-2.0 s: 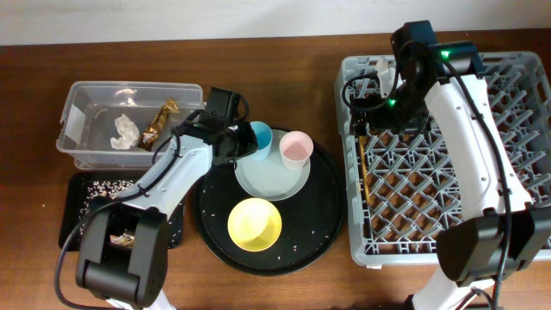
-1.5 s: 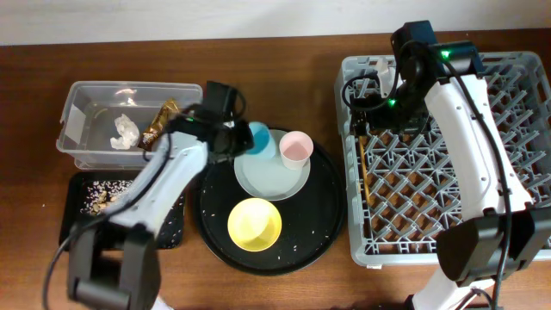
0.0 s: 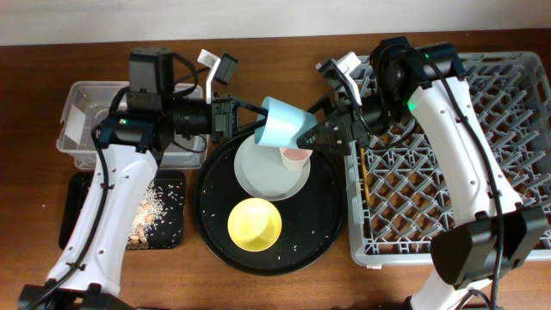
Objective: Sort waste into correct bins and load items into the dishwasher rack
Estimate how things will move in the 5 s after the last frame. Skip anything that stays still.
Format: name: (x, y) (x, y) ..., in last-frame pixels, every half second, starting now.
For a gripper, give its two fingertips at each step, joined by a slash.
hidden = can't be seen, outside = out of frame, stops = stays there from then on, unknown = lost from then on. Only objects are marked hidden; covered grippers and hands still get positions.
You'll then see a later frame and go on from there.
light blue cup: (284, 124) (283, 119) (309, 104) (375, 88) (403, 89) (401, 89) (395, 87) (387, 93) (388, 96) (385, 100) (384, 101)
robot's left gripper: (272, 116)/(272, 116) (271, 118)/(272, 119) (250, 125)/(265, 125) (225, 128)/(258, 127) (225, 128)/(258, 127) (224, 128)/(258, 127) (224, 128)/(258, 127) (224, 128)/(258, 127) (224, 128)/(258, 127) (224, 128)/(258, 127) (226, 123)/(258, 123)
robot's right gripper: (298, 144)/(293, 129) (293, 138)/(288, 125) (308, 128)/(306, 115) (396, 87)/(415, 88) (398, 100)/(416, 102) (396, 95)/(415, 96) (397, 89)/(416, 90) (387, 94)/(405, 95) (389, 101)/(407, 101) (384, 101)/(413, 102) (377, 101)/(416, 102)

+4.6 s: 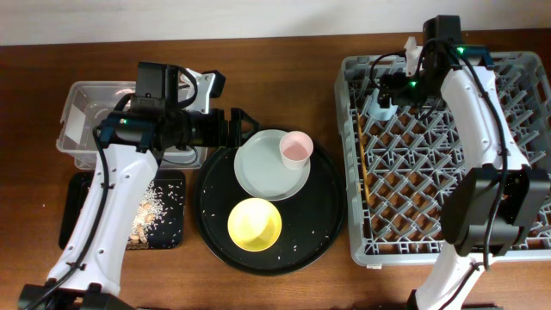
pink cup: (295, 150) (295, 150) (293, 150) (282, 141) (271, 121) (275, 111) (278, 113) (286, 116) (301, 107) (330, 113) (362, 124)
robot's left gripper: (224, 128)/(258, 127) (237, 127)/(263, 127) (278, 151)/(289, 151) (270, 133)/(270, 133) (260, 128)/(260, 128) (264, 108)/(264, 108) (272, 112)/(272, 112) (284, 117)/(284, 117) (284, 117)/(287, 118) (239, 124)/(261, 120) (225, 130)/(255, 124)
robot's right gripper: (378, 101)/(415, 102) (377, 101)/(416, 102) (377, 101)/(416, 102) (377, 101)/(416, 102) (353, 115)/(379, 119) (306, 129)/(305, 124) (303, 140)/(296, 118) (294, 139)/(287, 119) (308, 122)/(303, 104) (376, 99)/(390, 95) (402, 133)/(423, 136)

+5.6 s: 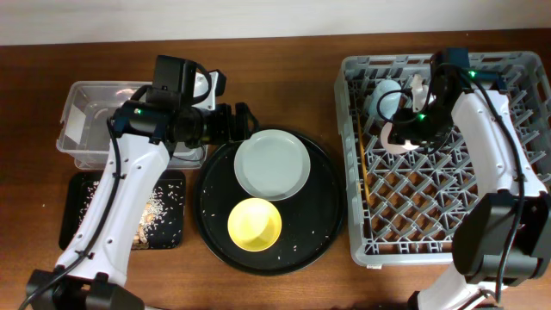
yellow bowl: (254, 225) (254, 225) (254, 225) (254, 225) (257, 222) (325, 148) (392, 73) (416, 61) (432, 71) (436, 81) (436, 83)
robot's left gripper: (221, 132)/(258, 125) (200, 127)/(239, 118) (110, 142)/(144, 116) stops
robot's right gripper: (391, 141)/(414, 143) (366, 124)/(402, 126) (234, 202)/(244, 190) (222, 233)/(229, 226) (236, 241)/(240, 237) (235, 230)/(235, 230) (375, 61)/(375, 60) (421, 65)/(421, 65) (437, 82)/(437, 82) (449, 114)/(449, 116) (372, 103)/(378, 103)

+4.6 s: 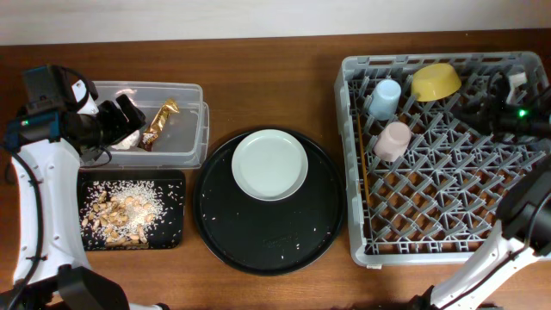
pale grey plate: (269, 164) (269, 164) (269, 164) (269, 164) (268, 165) (308, 142) (403, 117) (451, 131) (447, 129) stops
robot's right gripper: (455, 111)/(455, 112) (339, 118)/(347, 117) (299, 158)/(314, 155) (300, 163)/(307, 161) (300, 160)/(304, 160) (302, 133)/(302, 133) (482, 106)/(482, 106) (515, 113)/(515, 113) (469, 106)/(469, 106) (432, 111)/(473, 90) (352, 80)/(394, 82)

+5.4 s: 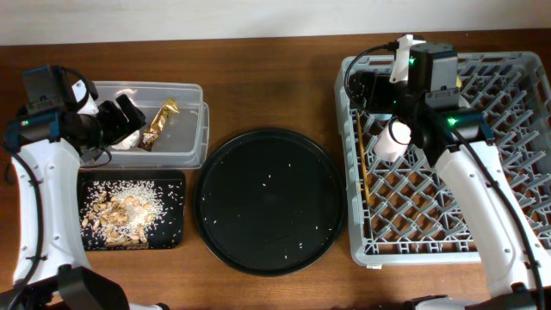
robot's left gripper: (109, 142)/(144, 116) (109, 142)/(144, 116) (109, 142)/(144, 116) (109, 143)/(144, 116) (109, 143)/(144, 116) (109, 143)/(144, 116) (160, 127)/(201, 112) (132, 189)/(180, 180) (145, 187)/(187, 188) (144, 196)/(192, 199) (138, 197)/(185, 198)
robot's right gripper: (352, 80)/(394, 83) (409, 94)/(464, 94) (414, 191)/(466, 187) (393, 184)/(437, 183) (385, 190)/(431, 185) stops

